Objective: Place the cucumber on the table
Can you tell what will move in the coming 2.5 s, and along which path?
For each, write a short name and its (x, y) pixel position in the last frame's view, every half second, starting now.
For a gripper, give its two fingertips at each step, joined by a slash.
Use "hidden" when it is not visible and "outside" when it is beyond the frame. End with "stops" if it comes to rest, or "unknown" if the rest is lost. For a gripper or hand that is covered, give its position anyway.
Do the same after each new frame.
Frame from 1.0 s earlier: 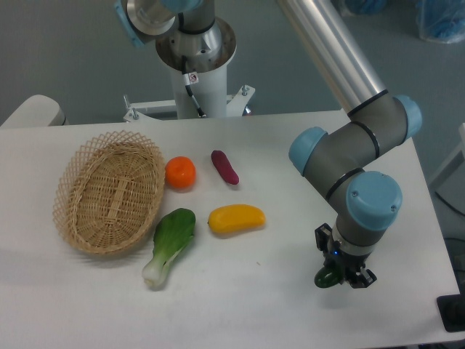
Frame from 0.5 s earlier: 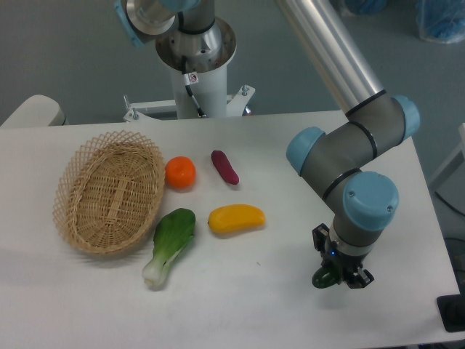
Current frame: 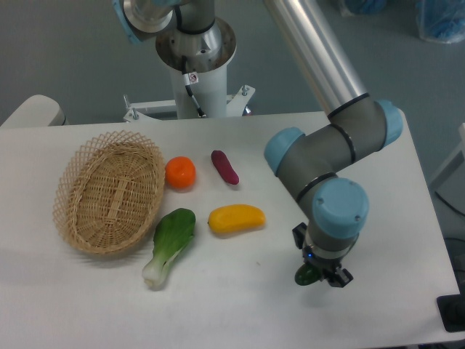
dark green cucumber: (325, 261) (294, 257) (280, 265) (277, 271) stops
gripper: (322, 270)/(316, 264) (286, 269)/(280, 262) (270, 279)/(266, 272) (274, 287)/(260, 266) (291, 288)/(265, 254) (310, 289)/(281, 256)

